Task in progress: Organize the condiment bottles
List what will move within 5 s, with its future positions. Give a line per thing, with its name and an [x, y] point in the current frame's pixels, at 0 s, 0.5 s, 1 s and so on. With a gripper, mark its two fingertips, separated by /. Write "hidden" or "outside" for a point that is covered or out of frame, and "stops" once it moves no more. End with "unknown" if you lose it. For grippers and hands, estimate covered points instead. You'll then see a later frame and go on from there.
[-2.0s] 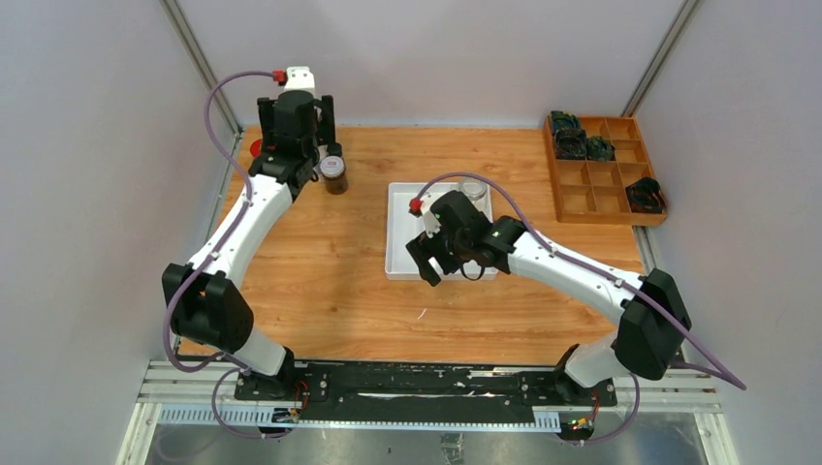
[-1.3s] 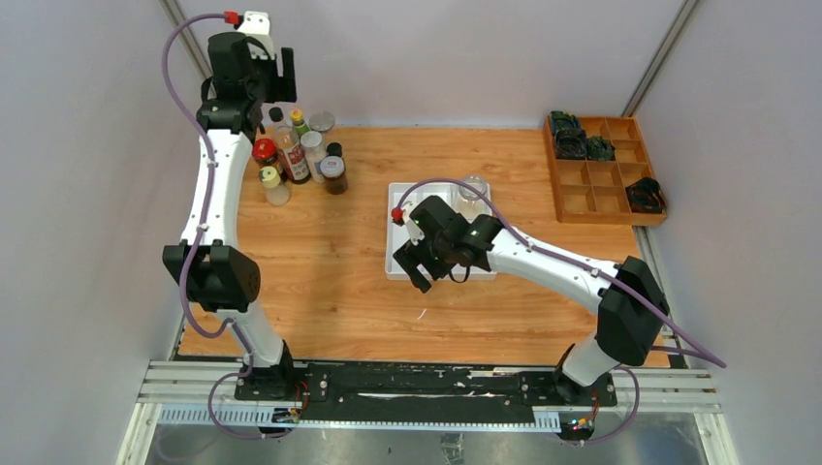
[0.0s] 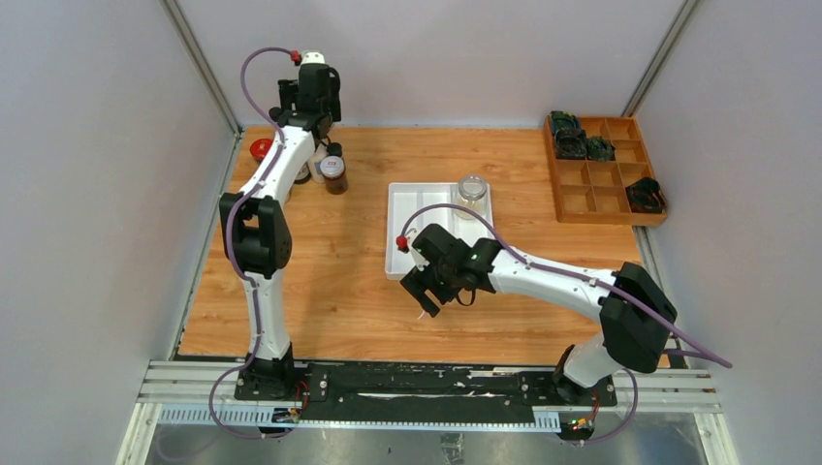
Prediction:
clear bottle with black cap: [290, 150] [290, 150] hidden hidden hidden hidden hidden [290, 158] hidden hidden [292, 167]
robot's left gripper: [292, 111]/[324, 108] [302, 121]/[332, 116] [281, 135]/[313, 125] [271, 131]/[300, 118] [264, 131]/[288, 120] [270, 119]/[281, 113] [268, 126]/[279, 120] [270, 137]/[281, 131] [293, 156]/[306, 152] [290, 152]/[302, 148] [278, 143]/[290, 138]
robot's right gripper: [425, 307]/[446, 283] [421, 310]/[442, 286] [424, 315]/[444, 291] [431, 321]/[451, 297] [431, 322]/[451, 298] [431, 325]/[451, 301] [426, 326]/[446, 302] [424, 329]/[444, 304] [430, 318]/[451, 292] stops

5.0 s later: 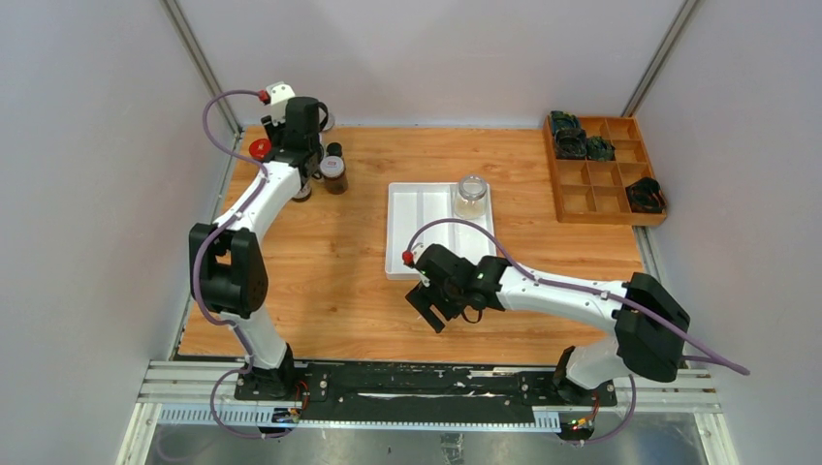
clear bottle with black cap: [292, 167] [292, 168] [292, 168] [290, 169] [291, 174] [309, 182] [332, 202] [356, 191] [402, 168] [424, 175] [438, 165]
robot's left gripper: [278, 143]/[289, 138] [269, 152]/[293, 142] [267, 148]/[291, 139] [272, 137]/[283, 132] [271, 144]/[283, 139] [297, 154]/[308, 149] [328, 164]/[340, 163] [345, 147]/[359, 146] [394, 123]/[408, 124] [424, 135]/[437, 137] [437, 127]/[450, 128]
robot's right gripper: [430, 321]/[453, 297] [428, 326]/[450, 302] [424, 332]/[446, 307] [424, 334]/[444, 309] [423, 336]/[444, 311] [422, 340]/[442, 314] [439, 296]/[468, 269] [466, 286]/[499, 260] [480, 279]/[517, 257] [515, 266]/[558, 256] [511, 273]/[552, 262]

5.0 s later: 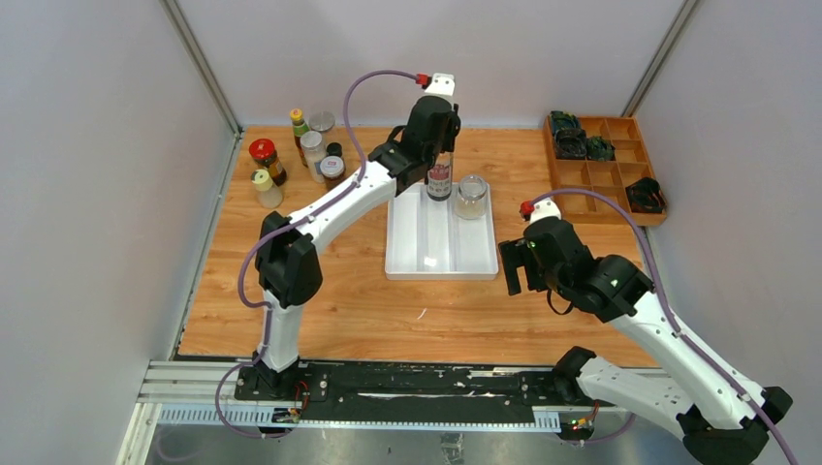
robot's left gripper: [438, 127]/[450, 128] [437, 130]/[450, 132] [436, 141]/[448, 143] [436, 142]/[449, 144] [427, 143]/[454, 147] [388, 104]/[431, 107] [307, 119]/[340, 112] [280, 109]/[309, 102] [288, 98]/[312, 93] [302, 120]/[322, 116] [293, 118]/[313, 113]
robot's right gripper: [511, 273]/[552, 262] [508, 276]/[549, 264] [506, 276]/[546, 264] [504, 277]/[544, 265] [502, 277]/[542, 264] [501, 277]/[540, 264] [496, 279]/[534, 265] [489, 279]/[526, 264] [478, 278]/[515, 264] [478, 285]/[514, 270] [475, 288]/[510, 274]

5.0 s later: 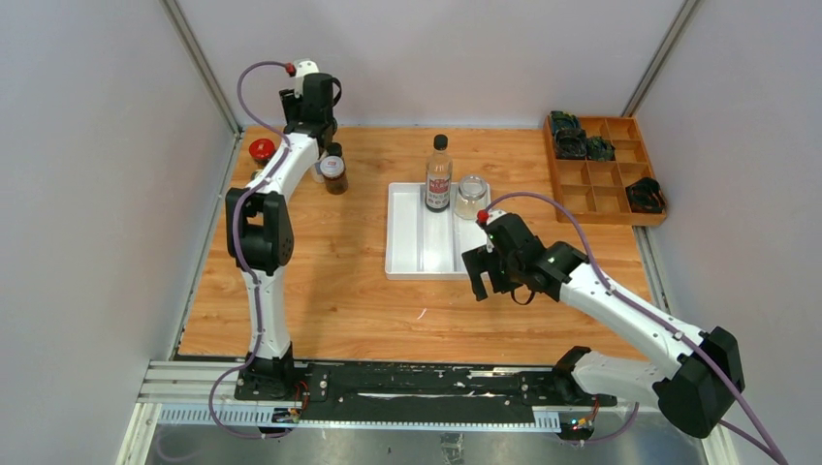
green-label sauce bottle with yellow cap: hidden hidden hidden hidden hidden hidden [295, 157] [296, 167] [311, 183] [330, 199] [345, 193]
robot's left gripper: [292, 118]/[313, 112] [283, 111]/[307, 104] [287, 115]/[309, 109] [279, 120]/[297, 113] [284, 117]/[295, 113] [281, 127]/[292, 122] [280, 134]/[292, 130] [282, 147]/[294, 144] [289, 164]/[302, 161] [319, 177]/[333, 176] [330, 162]/[344, 161]

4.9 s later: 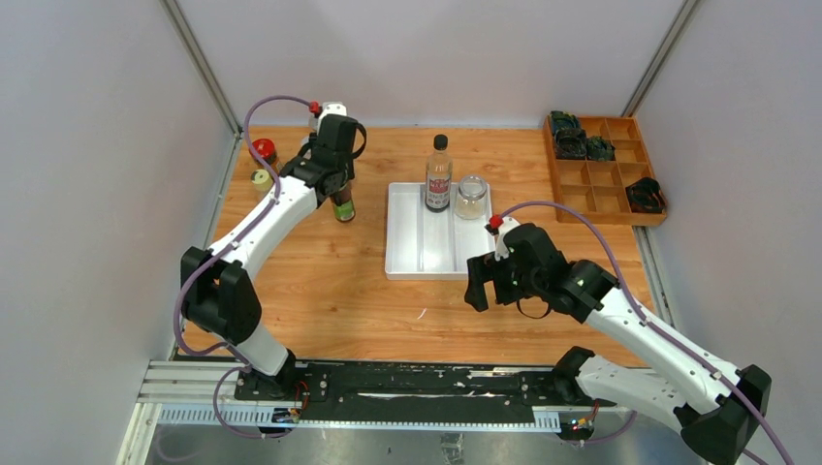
green-label sauce bottle with yellow cap: [340, 195] [375, 180] [403, 181] stops
robot's left gripper: [328, 166]/[342, 165] [363, 150]/[377, 150] [395, 151]/[408, 153] [399, 155]/[412, 158] [400, 155]/[413, 158] [397, 150]/[414, 153] [393, 146]/[416, 150] [363, 112]/[391, 112] [309, 140]/[334, 136] [307, 157]/[330, 152] [296, 155]/[322, 148]

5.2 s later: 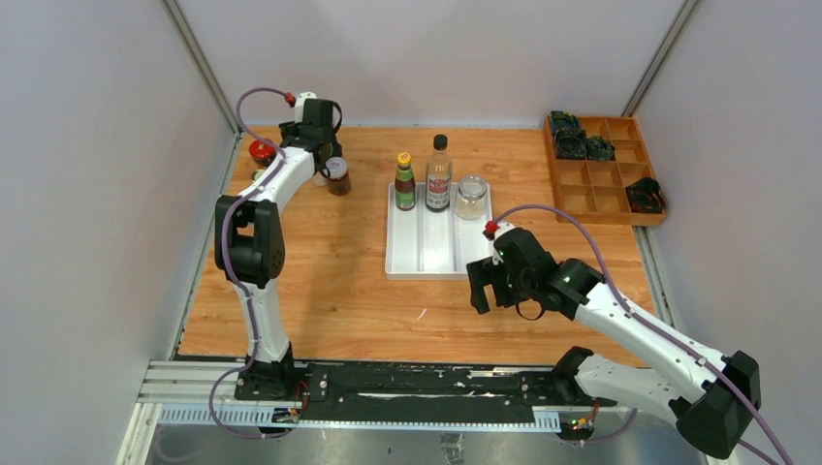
white shaker with silver lid: [315, 161] [315, 161] hidden hidden [330, 207] [340, 225] [369, 216] [439, 224] hidden [466, 221] [469, 225]
robot's left gripper: [296, 155]/[322, 148] [295, 150]/[321, 143] [299, 151]/[320, 146] [297, 164]/[318, 159] [308, 194]/[330, 189] [322, 214]/[346, 212] [350, 201]/[375, 203] [429, 204]/[453, 214] [472, 208]/[495, 220] [461, 198]/[482, 208] [466, 197]/[486, 207]
robot's right gripper: [473, 301]/[507, 288] [469, 303]/[503, 290] [467, 305]/[500, 292] [466, 305]/[499, 292] [467, 302]/[499, 289] [468, 296]/[500, 282] [478, 279]/[514, 265] [518, 254]/[561, 245] [528, 260]/[572, 252] stops

